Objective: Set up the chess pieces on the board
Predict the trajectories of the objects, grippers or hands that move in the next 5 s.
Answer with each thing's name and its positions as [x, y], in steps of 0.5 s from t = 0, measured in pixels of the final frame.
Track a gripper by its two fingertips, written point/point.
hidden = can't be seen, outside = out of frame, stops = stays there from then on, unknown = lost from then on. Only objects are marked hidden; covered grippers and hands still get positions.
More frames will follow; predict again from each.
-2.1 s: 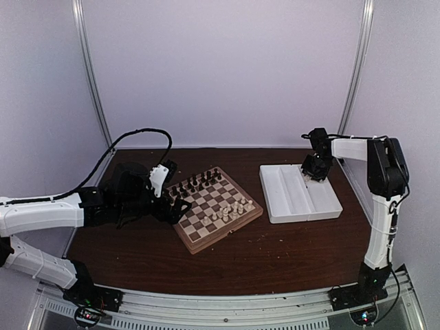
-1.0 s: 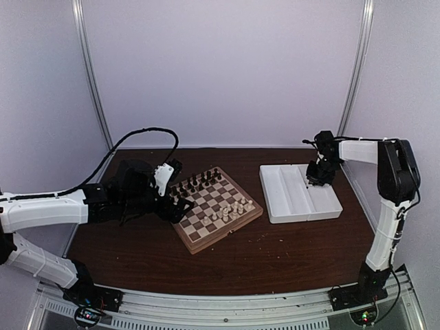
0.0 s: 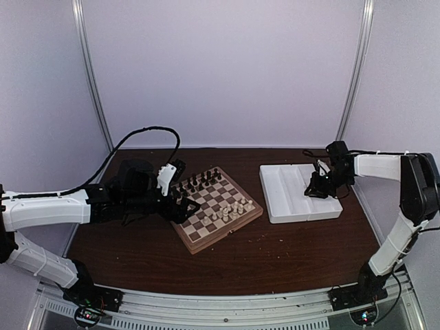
white chess knight: hidden hidden [291, 190] [300, 193] [313, 195] [306, 188] [279, 176] [250, 171] [238, 173] [236, 172] [236, 164]
white chess rook: hidden hidden [293, 184] [301, 187] [315, 191] [308, 184] [281, 171] [253, 165] [241, 167] [238, 166] [240, 157]
white chess pawn: hidden hidden hidden hidden hidden hidden hidden [260, 176] [249, 178] [246, 177] [247, 170]
robot's left gripper: [180, 195]/[199, 207] [180, 194]/[199, 206] [180, 194]/[199, 206] [183, 198]/[202, 210] [183, 197]/[202, 209] [185, 198]/[203, 210] [206, 186]/[219, 204] [227, 176]/[235, 202] [231, 173]/[238, 199] [233, 172]/[239, 199] [213, 168]/[217, 187]
robot's right gripper: [306, 194]/[308, 194] [301, 200]/[303, 201] [294, 194]/[295, 196] [297, 191]/[298, 193] [322, 196]/[324, 197] [315, 189]/[316, 191] [278, 178]/[279, 178] [258, 172]/[258, 173] [246, 178]/[246, 179] [245, 181]/[245, 182] [251, 177]/[250, 178]

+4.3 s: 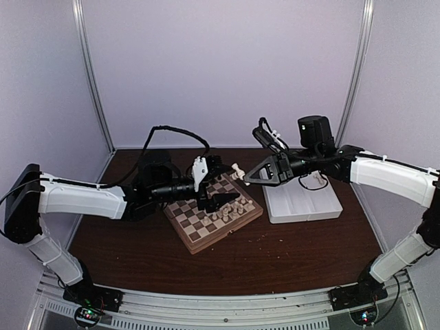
white chess knight: [236, 175] [236, 167] [236, 159] [234, 151] [227, 148] [223, 149] [225, 150] [227, 152] [228, 153] [228, 162] [225, 182]
white chess rook: [238, 170] [239, 161] [240, 152] [240, 144] [232, 141] [229, 142] [231, 143] [232, 144] [233, 145] [239, 146] [250, 147]
white chess pawn: [246, 181] [247, 174] [248, 166] [247, 160] [239, 156] [236, 156] [238, 157] [240, 159] [241, 160] [245, 161] [255, 160]
robot's left gripper: [232, 169]/[239, 195] [217, 170]/[223, 192] [217, 158]/[215, 169] [225, 148]/[217, 154] [227, 149]/[219, 156] [227, 151]/[222, 156] [227, 152]/[222, 157] [226, 153]/[222, 156] [224, 154]/[224, 155] [224, 157]/[223, 158] [216, 186]/[216, 187]
robot's right gripper: [244, 180]/[244, 181] [250, 178]/[249, 179] [251, 169]/[250, 169] [247, 158]/[246, 158] [238, 154]/[237, 155] [234, 155]/[233, 155] [236, 157]/[235, 157] [239, 158]/[238, 159] [239, 159]/[238, 159] [243, 161]/[242, 162] [258, 160]/[258, 160]

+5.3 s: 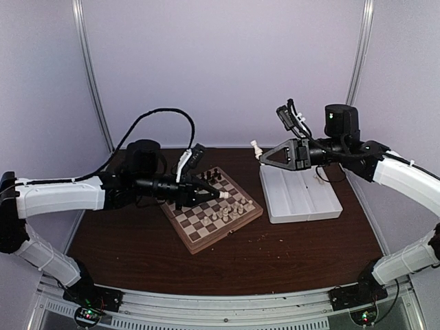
white chess knight: [223, 195] hidden hidden hidden hidden hidden hidden [202, 230] stops
white chess rook: [256, 148] [257, 150] [258, 152] [266, 149] [270, 147] [271, 146] [271, 146] [268, 155] [260, 170] [256, 174] [254, 173]
white chess pawn: [261, 160] [262, 162] [263, 163] [269, 161] [274, 159] [274, 158] [274, 158] [272, 167] [264, 180] [260, 184] [258, 183]
robot's left gripper: [218, 194]/[218, 195] [198, 224]/[199, 226] [200, 223]/[201, 224] [201, 226]/[202, 228] [203, 227]/[203, 229] [202, 228]/[203, 232] [201, 223]/[204, 233] [200, 190]/[211, 206] [222, 171]/[235, 176] [236, 161]/[243, 159] [243, 165]/[248, 162]
robot's right gripper: [261, 159]/[260, 160] [259, 163]/[259, 163] [262, 162]/[262, 163] [272, 158]/[272, 159] [273, 157]/[273, 158] [273, 156]/[274, 157] [274, 156]/[274, 157] [272, 163]/[272, 163] [263, 184]/[263, 184] [260, 186]/[260, 186] [258, 185]/[258, 184]

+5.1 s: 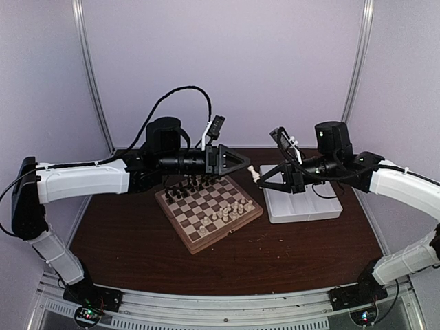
white chess rook: [254, 173] [251, 175] [248, 176] [244, 178] [233, 181] [213, 193] [204, 209] [195, 225] [194, 231] [194, 234] [194, 234]
white chess pawn: [258, 183] [255, 184] [255, 184] [255, 184] [257, 184] [261, 182] [262, 179] [263, 176] stops
robot's left gripper: [244, 165]/[249, 162] [249, 167]/[252, 164] [248, 168]/[252, 166] [249, 169]/[250, 169] [235, 173]/[237, 173] [197, 209]/[200, 211] [193, 215]/[195, 217] [193, 223]/[195, 225] [194, 227]/[196, 229] [195, 229]/[197, 231] [194, 229]/[199, 235]
robot's right gripper: [258, 184]/[258, 183] [254, 185]/[255, 185] [254, 185]/[254, 185] [254, 185]/[255, 184] [257, 190]/[257, 189] [261, 184]/[263, 183] [261, 179]/[263, 178] stops

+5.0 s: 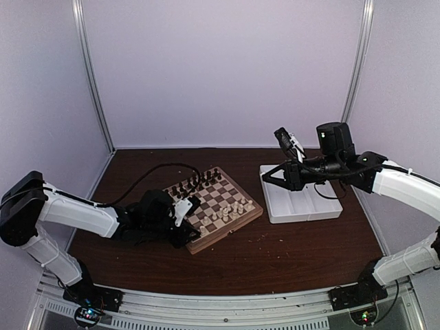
white chess pawn: [263, 175] [257, 175] [251, 175] [242, 171] [233, 172] [231, 172] [230, 173] hidden hidden hidden [211, 238]
robot's left gripper: [194, 229]/[199, 235] [192, 202]/[200, 210] [199, 188]/[211, 207] [221, 168]/[232, 196] [227, 165]/[236, 187] [230, 168]/[235, 183] [230, 171]/[234, 181] [202, 168]/[208, 173] [175, 190]/[179, 188] [185, 198]/[188, 192] [183, 191]/[185, 184]
robot's right gripper: [264, 178]/[265, 177] [262, 179]/[264, 178] [251, 178]/[252, 178] [237, 174]/[238, 175] [232, 176]/[232, 177] [229, 177]/[230, 178] [229, 177]/[230, 178] [241, 176]/[245, 176] [241, 182]/[246, 180] [215, 192]/[221, 182] [200, 193]/[203, 185]

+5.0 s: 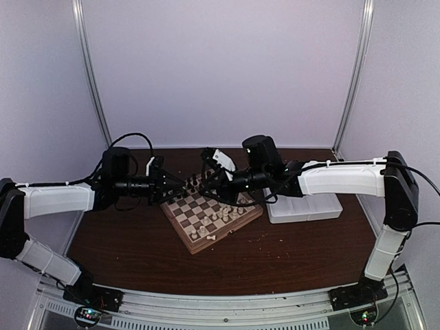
white chess pawn: [211, 238] [232, 251] hidden hidden hidden hidden hidden hidden hidden [251, 243] [248, 234]
robot's left gripper: [183, 191]/[185, 184] [175, 202]/[181, 201] [169, 212]/[177, 214] [166, 205]/[176, 209] [166, 205]/[177, 209] [170, 205]/[180, 209] [172, 204]/[183, 208] stops
robot's right gripper: [200, 193]/[203, 185] [223, 222]/[226, 214] [247, 252]/[257, 246] [246, 243]/[257, 237] [252, 241]/[260, 233] [251, 246]/[256, 241] [251, 247]/[256, 241] [255, 249]/[261, 242] [255, 250]/[259, 244] [254, 248]/[257, 244] [251, 239]/[254, 235]

